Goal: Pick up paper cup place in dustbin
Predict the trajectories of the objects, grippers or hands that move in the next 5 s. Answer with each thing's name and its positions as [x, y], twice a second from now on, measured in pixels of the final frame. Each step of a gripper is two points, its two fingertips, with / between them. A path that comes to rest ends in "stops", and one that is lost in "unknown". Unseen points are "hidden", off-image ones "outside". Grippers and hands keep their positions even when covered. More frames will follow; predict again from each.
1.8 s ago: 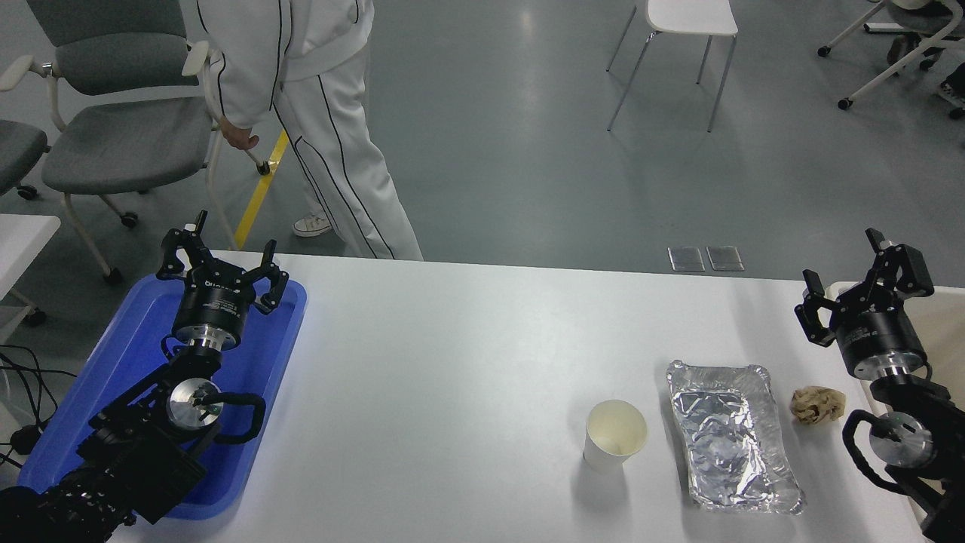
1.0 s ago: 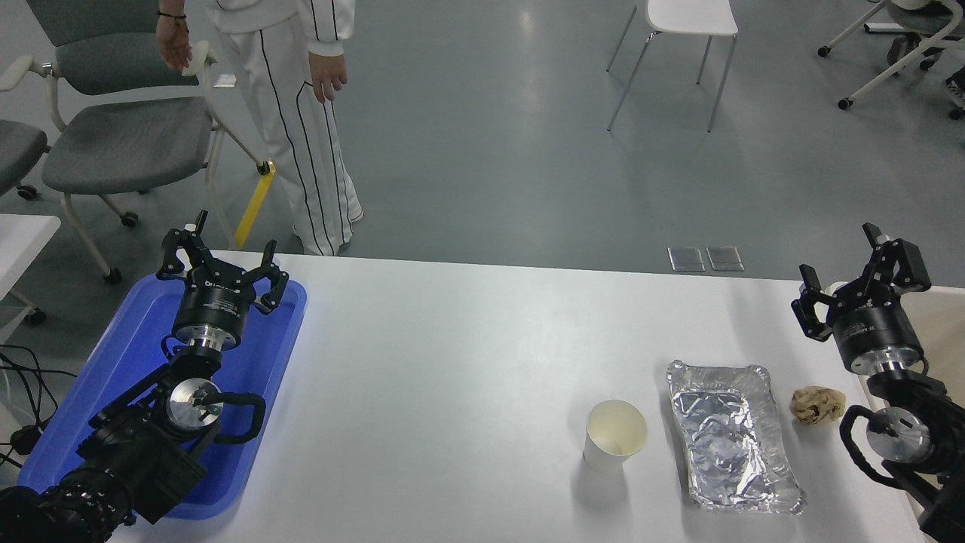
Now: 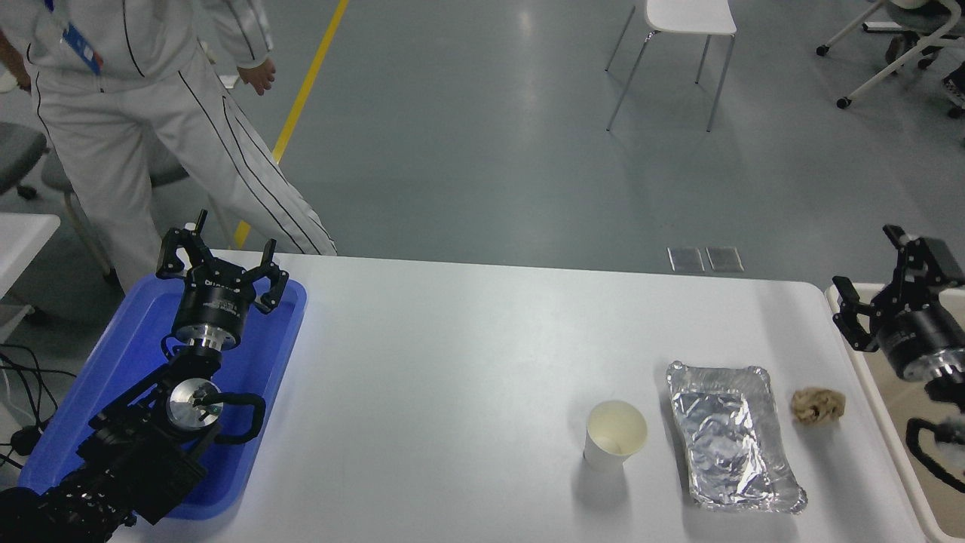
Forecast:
right gripper: [838, 279]/[888, 228] [832, 313]/[835, 265] [820, 347]/[778, 308] [836, 345]/[763, 333] [835, 340]/[752, 346] [814, 333]/[729, 341] [784, 328]/[701, 334] [737, 338]/[661, 341] [695, 375]/[627, 375] [677, 413]/[616, 413] [661, 433]/[623, 434]

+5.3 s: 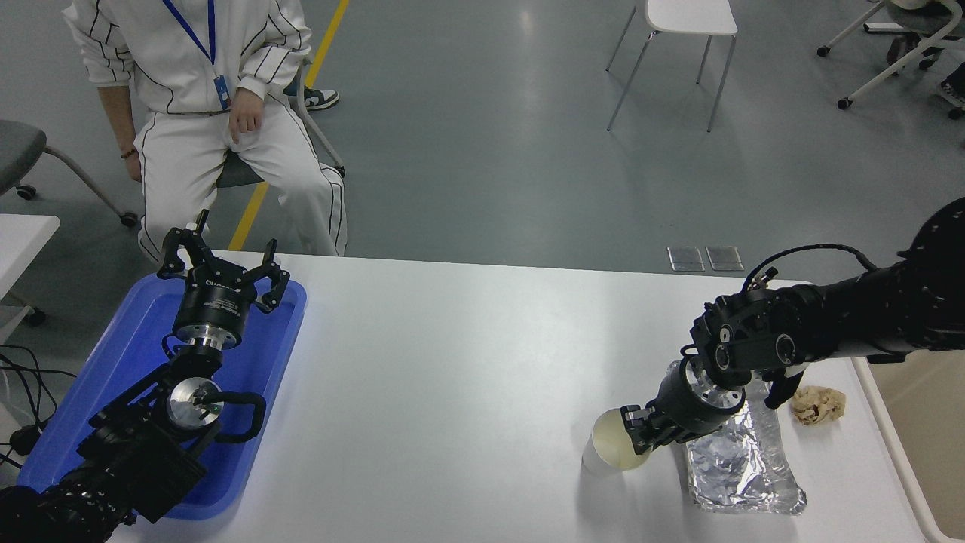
white paper cup: [615, 442] [621, 440] [672, 387] [698, 295] [720, 256] [809, 253] hidden hidden hidden hidden hidden
right gripper: [644, 442]/[636, 443] [647, 439]/[639, 439] [702, 386]/[694, 386] [731, 294]/[724, 292] [756, 255]/[749, 252] [851, 256]/[843, 253] outside outside outside outside outside

